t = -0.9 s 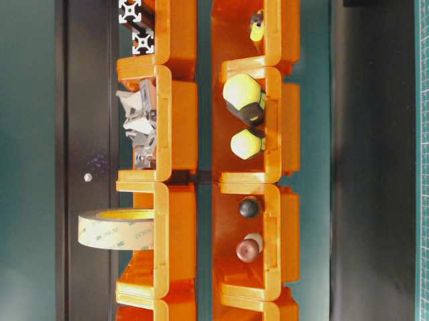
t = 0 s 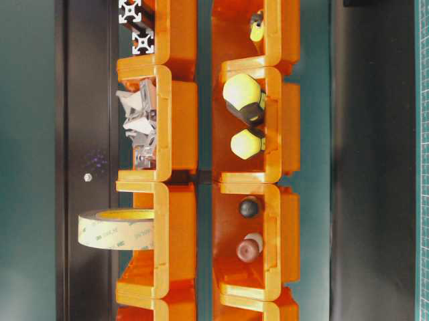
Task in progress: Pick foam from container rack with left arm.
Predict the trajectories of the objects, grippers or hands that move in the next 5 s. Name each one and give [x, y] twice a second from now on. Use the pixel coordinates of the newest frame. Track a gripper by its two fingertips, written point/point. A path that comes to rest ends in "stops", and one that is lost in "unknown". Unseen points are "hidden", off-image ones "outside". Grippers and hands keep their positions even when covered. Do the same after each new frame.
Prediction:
roll of 3M foam tape: [125, 229] [125, 229] [125, 229] [124, 228] [122, 225] [61, 211] [2, 203] [64, 212] [191, 234] [202, 235] [325, 218]
black two-finger gripper: outside [25, 268]/[42, 277] [31, 229]/[91, 263] [56, 195]/[104, 241] [78, 189]/[104, 218] outside outside outside [135, 219]/[163, 229] [149, 218]/[176, 229] [172, 227]/[223, 237]

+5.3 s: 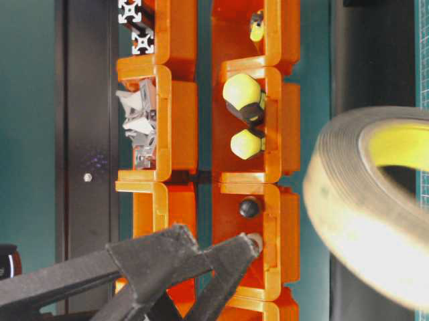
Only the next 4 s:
black two-finger gripper: [187, 232]/[251, 242] [189, 230]/[252, 241] [159, 238]/[229, 245] [73, 300]/[87, 307] outside outside outside outside outside

